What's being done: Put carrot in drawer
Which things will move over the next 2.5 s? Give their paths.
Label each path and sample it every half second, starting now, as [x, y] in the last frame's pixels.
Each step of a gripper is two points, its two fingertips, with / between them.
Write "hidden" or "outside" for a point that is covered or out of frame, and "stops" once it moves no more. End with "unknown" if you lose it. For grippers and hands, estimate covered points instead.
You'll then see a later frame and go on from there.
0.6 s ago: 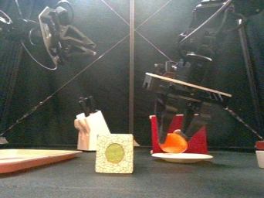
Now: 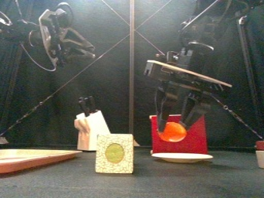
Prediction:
orange toy carrot piece: [172, 132] [166, 100] [169, 102] [171, 105] hidden hidden
left gripper: [94, 49]/[94, 57] [91, 50]/[91, 57] stops
right gripper: [160, 132]/[181, 128] [155, 99]/[175, 97] [159, 102]/[176, 100] [163, 105]/[178, 103] [162, 106]/[178, 108] [162, 106]/[178, 108]

